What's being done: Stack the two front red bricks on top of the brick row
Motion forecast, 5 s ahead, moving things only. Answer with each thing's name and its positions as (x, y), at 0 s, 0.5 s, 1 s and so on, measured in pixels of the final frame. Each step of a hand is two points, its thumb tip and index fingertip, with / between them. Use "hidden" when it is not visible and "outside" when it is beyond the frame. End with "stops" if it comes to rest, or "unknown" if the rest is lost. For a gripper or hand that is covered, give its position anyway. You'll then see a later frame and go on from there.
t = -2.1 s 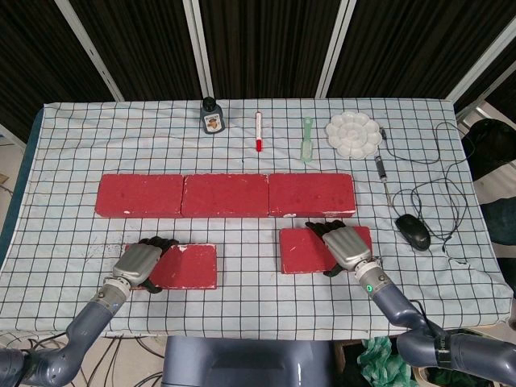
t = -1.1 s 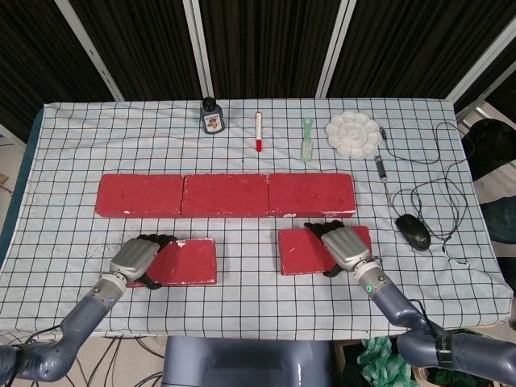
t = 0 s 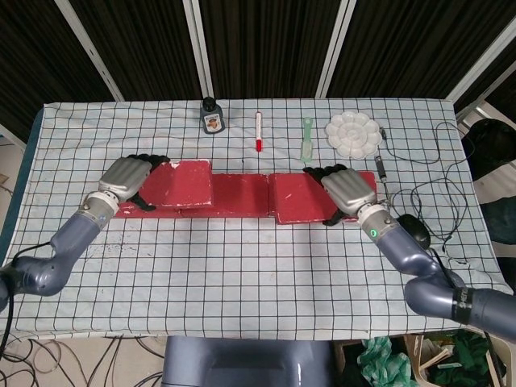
red brick: (164, 185) (173, 179) (181, 184) (179, 186) (180, 187) (182, 188) stops
red brick: (326, 198) (291, 181) (288, 185) (282, 187) stops
left robot hand: (154, 208)/(169, 160) (164, 200)/(179, 156) (173, 203)/(188, 161) (171, 205)/(186, 163) (171, 207)/(188, 165) (173, 207)/(190, 165) stops
right robot hand: (323, 223)/(304, 170) (288, 203)/(269, 155) (285, 206)/(267, 160) (279, 208)/(261, 163) (277, 208)/(260, 162) stops

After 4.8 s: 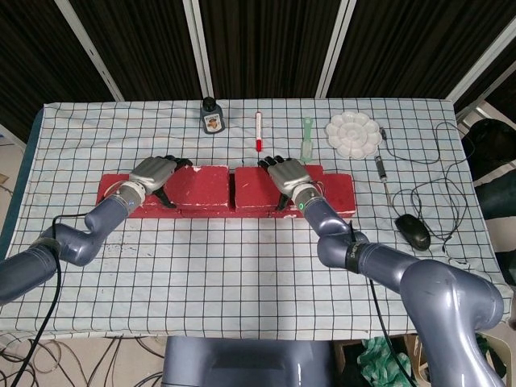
left robot hand: (175, 206)/(192, 164) (175, 207)/(192, 164) (177, 207)/(194, 163) (177, 206)/(195, 163) (178, 206)/(196, 162) (154, 203)/(171, 157) (122, 212)/(139, 167) (112, 223)/(130, 179) (118, 230)/(136, 183) (122, 232)/(140, 186) (123, 234)/(142, 187)
right robot hand: (276, 209)/(258, 163) (273, 206)/(255, 158) (275, 201)/(259, 151) (278, 200)/(262, 148) (279, 199)/(264, 148) (282, 200)/(267, 148) (285, 199)/(272, 148) (289, 199)/(277, 148) (292, 198)/(279, 148) (293, 198)/(281, 147) (295, 198)/(284, 147)

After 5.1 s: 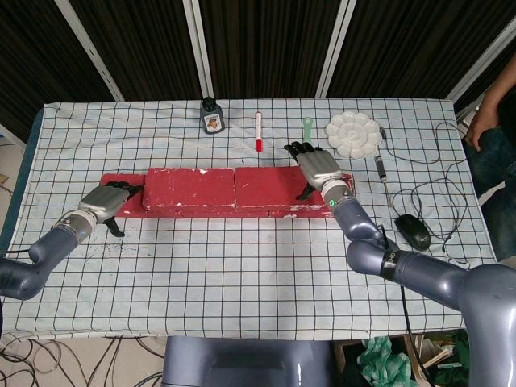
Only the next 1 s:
left robot hand: (123, 235)/(143, 188) (119, 235)/(139, 187) (99, 230)/(114, 175)
right robot hand: (296, 198)/(285, 147) (297, 198)/(285, 147) (314, 203)/(302, 148)

